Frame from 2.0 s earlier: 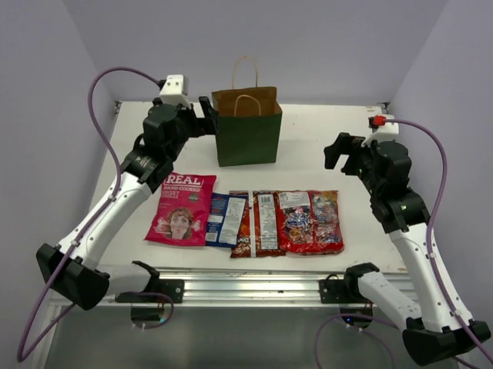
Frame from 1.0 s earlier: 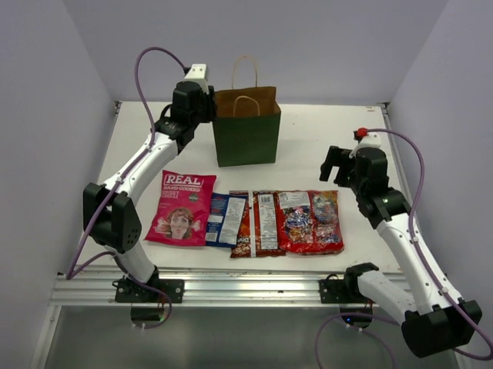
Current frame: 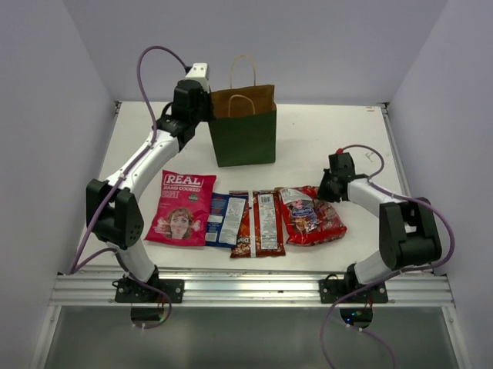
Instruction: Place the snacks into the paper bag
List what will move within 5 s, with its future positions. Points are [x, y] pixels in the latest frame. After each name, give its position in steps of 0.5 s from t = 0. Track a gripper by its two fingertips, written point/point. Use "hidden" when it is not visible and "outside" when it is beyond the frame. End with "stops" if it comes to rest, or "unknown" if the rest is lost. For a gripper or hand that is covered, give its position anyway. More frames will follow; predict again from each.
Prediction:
red candy mix bag: [310, 215] [332, 179] [314, 100] [272, 37] [236, 59] [242, 87] [243, 94] [248, 104] [244, 128] stops
right gripper: [320, 197]/[323, 198] [330, 159]/[333, 162] [317, 80]/[320, 83] [280, 14]/[282, 18] [239, 40]/[241, 43] [237, 70]/[240, 74] [239, 78]/[249, 89] [242, 80]/[266, 94] [271, 101]/[291, 107] [234, 169]/[253, 173] [200, 200]/[219, 201]

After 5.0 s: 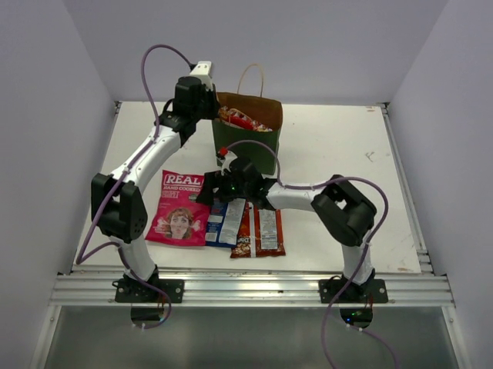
pink REAL crisps bag: [182, 208] [181, 209] [185, 206] [227, 162] [256, 77] [265, 43] [252, 85] [246, 90] [242, 93] [241, 100] [242, 111]
right gripper: [200, 201]/[218, 201] [193, 199]/[210, 200] [203, 192]/[206, 194] [228, 142]/[231, 144] [262, 53]/[265, 56] [274, 14]/[277, 17] [252, 61]/[254, 64] [243, 67]/[245, 70] [243, 72]/[245, 75] [236, 78]/[238, 81] [245, 101]/[247, 104]

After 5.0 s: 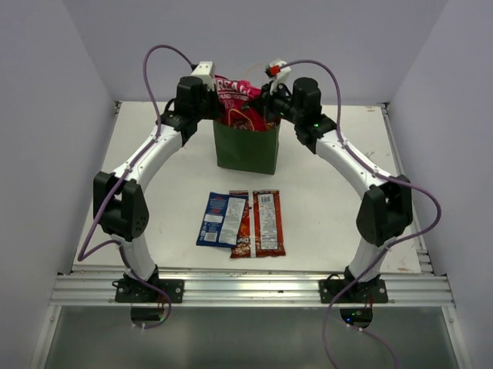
pink REAL crisps bag: [242, 112] [247, 122] [245, 125] stops
orange-red Doritos bag: [257, 224] [257, 224] [257, 224] [257, 224] [256, 224] [254, 225] [248, 227] [265, 170] [269, 105] [256, 94] [245, 93]
blue snack bag: [222, 220] [222, 220] [222, 220] [222, 220] [222, 220] [220, 221] [208, 226] stops
right gripper: [246, 104]/[248, 107] [262, 118]/[266, 122] [263, 123]/[275, 132] [296, 160]/[316, 163] [280, 206]/[296, 208] [261, 215]/[277, 217] [267, 213]/[271, 215] [283, 165]/[286, 167] [275, 101]/[278, 104] [250, 80]/[254, 83] [244, 79]/[247, 82]

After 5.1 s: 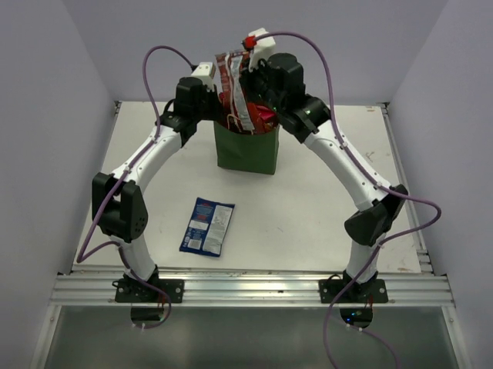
orange-red Doritos bag: [241, 93] [244, 108] [246, 109] [246, 112] [244, 118] stops
right gripper: [242, 79]/[245, 82] [257, 105]/[260, 108] [254, 98]/[260, 102] [248, 95]/[257, 101] [252, 115]/[259, 120] [251, 117]/[258, 123] [242, 118]/[249, 123] [241, 141]/[255, 138] [237, 197]/[251, 194] [225, 227]/[239, 224] [214, 231]/[228, 227]

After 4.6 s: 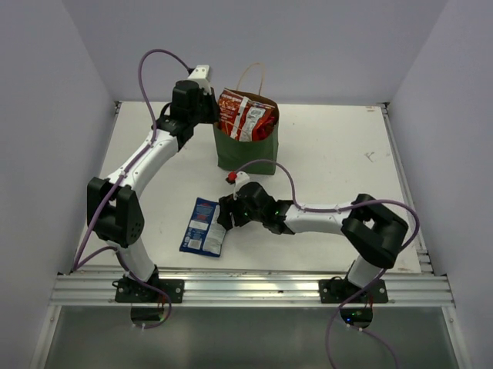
blue snack bag: [207, 227] [199, 227] [191, 227] [186, 230] [194, 226] [247, 136] [241, 101] [247, 102] [244, 112] [243, 120] [245, 121]
right gripper: [223, 228]/[236, 224] [213, 231]/[226, 227] [201, 235]/[214, 234] [184, 236]/[195, 250] [194, 232]/[198, 236] [254, 155]/[258, 157] [245, 121]/[249, 122] [245, 114]/[249, 116] [241, 119]/[244, 121] [239, 125]/[243, 127] [236, 123]/[249, 125]

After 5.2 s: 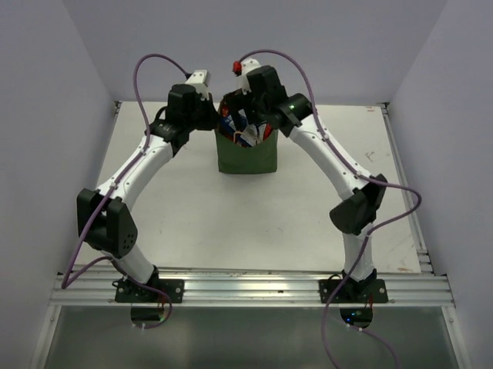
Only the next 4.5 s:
green paper bag: [247, 134] [249, 135] [249, 136] [249, 145] [250, 166] [249, 184] [252, 184] [254, 190] stops
orange-red Doritos bag: [246, 127] [248, 129] [247, 130] [245, 141] [242, 161] [242, 179] [246, 179] [250, 185] stops
blue snack bag: [246, 121] [249, 120] [245, 124] [246, 135] [246, 155] [246, 172] [249, 172] [252, 178] stops
left gripper: [217, 116]/[220, 121] [221, 120]/[224, 124] [220, 121]/[223, 126] [218, 133]/[220, 138] [213, 154]/[215, 158] [213, 171]/[215, 176] [217, 171]/[219, 175] [214, 166]/[219, 170] [199, 141]/[213, 143] [163, 133]/[180, 130]
right gripper: [233, 118]/[252, 121] [265, 115]/[281, 117] [260, 136]/[267, 140] [268, 147]/[271, 149] [269, 168]/[272, 171] [270, 186]/[273, 188] [273, 187]/[276, 189] [281, 188]/[291, 190] [305, 179]/[330, 180] [335, 175]/[366, 178]

